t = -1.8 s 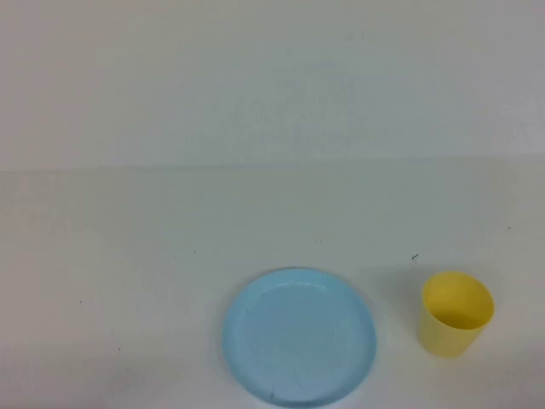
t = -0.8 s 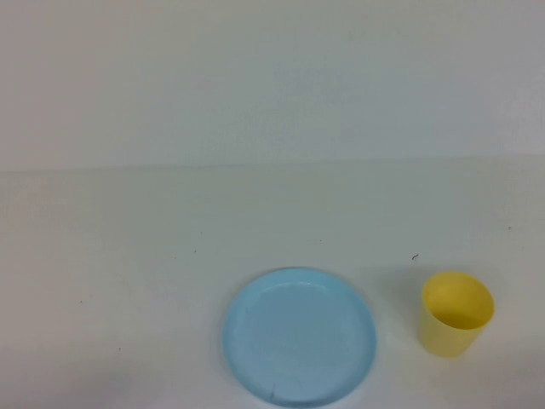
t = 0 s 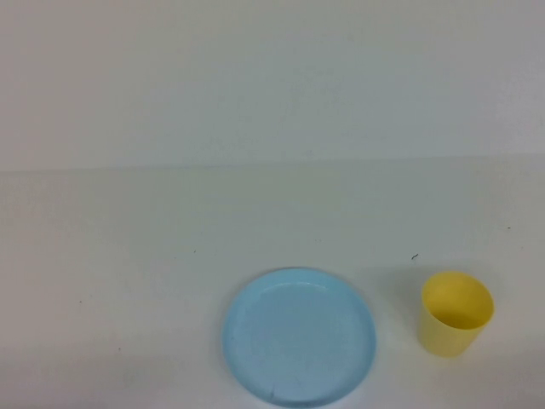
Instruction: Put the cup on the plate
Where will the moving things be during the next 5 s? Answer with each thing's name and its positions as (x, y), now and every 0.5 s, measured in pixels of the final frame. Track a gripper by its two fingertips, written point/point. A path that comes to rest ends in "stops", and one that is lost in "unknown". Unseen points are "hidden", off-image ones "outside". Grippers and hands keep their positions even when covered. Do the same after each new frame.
robot's left gripper: outside outside outside outside outside outside outside outside outside outside (142, 285)/(171, 290)

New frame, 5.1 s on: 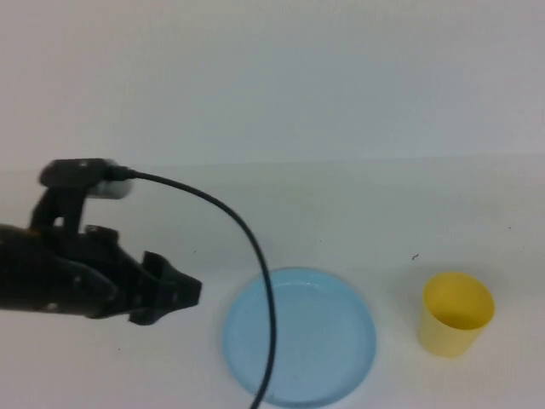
light blue plate: (299, 337) (299, 337) (299, 337) (288, 346) (321, 327) (334, 335) (337, 345) stops
yellow cup: (455, 314) (455, 314) (455, 314) (455, 314) (455, 314) (455, 314) (455, 314) (444, 306) (416, 286) (384, 280) (345, 316)
robot's left gripper: (176, 285)/(202, 291) (208, 302)/(235, 311) (220, 308)/(245, 316) (223, 324)/(223, 324) (267, 274)/(267, 274) (281, 299)/(286, 301) (195, 207)/(209, 217) (103, 85)/(103, 85) outside outside outside
robot's right gripper: outside outside outside outside outside outside (520, 300)/outside (470, 294)/(499, 285) (476, 309)/(478, 308) (387, 271)/(389, 270) (359, 306)/(361, 304)

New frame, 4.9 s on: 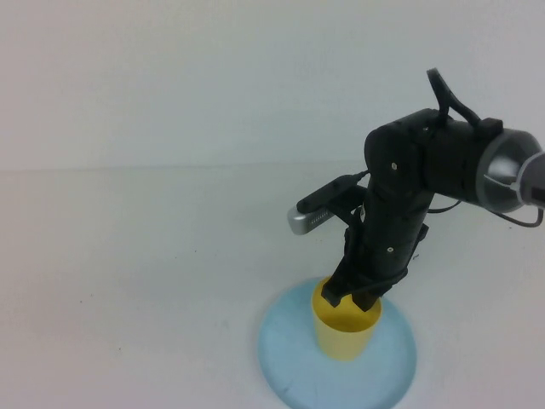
robot's right gripper: (360, 306)/(362, 305) (335, 282)/(357, 266) (404, 118)/(423, 104) outside outside outside outside outside outside outside outside

